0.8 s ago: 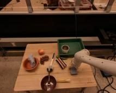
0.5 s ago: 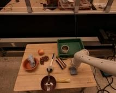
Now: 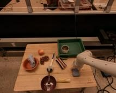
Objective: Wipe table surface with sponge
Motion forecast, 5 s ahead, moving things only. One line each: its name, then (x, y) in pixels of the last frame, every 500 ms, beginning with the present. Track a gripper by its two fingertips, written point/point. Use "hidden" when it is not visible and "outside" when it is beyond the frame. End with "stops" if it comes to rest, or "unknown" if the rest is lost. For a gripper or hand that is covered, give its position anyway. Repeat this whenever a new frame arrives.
blue sponge: (76, 72) (79, 74) (81, 73) (80, 70) (75, 67) (74, 70) (78, 73) (82, 73) (81, 69) (76, 69) (76, 73)
robot's right gripper: (73, 68)/(73, 68) (77, 70)/(76, 70) (79, 69)/(78, 69) (79, 66)/(78, 65) (74, 63)/(73, 63) (72, 67)/(71, 67) (76, 70)/(75, 70) (82, 69)/(81, 69) (80, 65)/(80, 64) (73, 65)/(73, 65) (73, 69)/(72, 69)

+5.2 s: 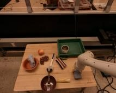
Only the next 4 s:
blue sponge: (77, 75) (77, 72) (76, 70) (76, 67) (74, 73) (81, 76) (85, 73) (81, 69) (73, 70)
robot's right gripper: (75, 71)/(74, 70) (82, 71)/(81, 71) (81, 65)/(80, 65) (74, 64)/(74, 64) (71, 69)/(70, 69) (78, 72)/(77, 72) (84, 70)/(83, 70) (80, 64)/(79, 64) (71, 67)/(70, 67)

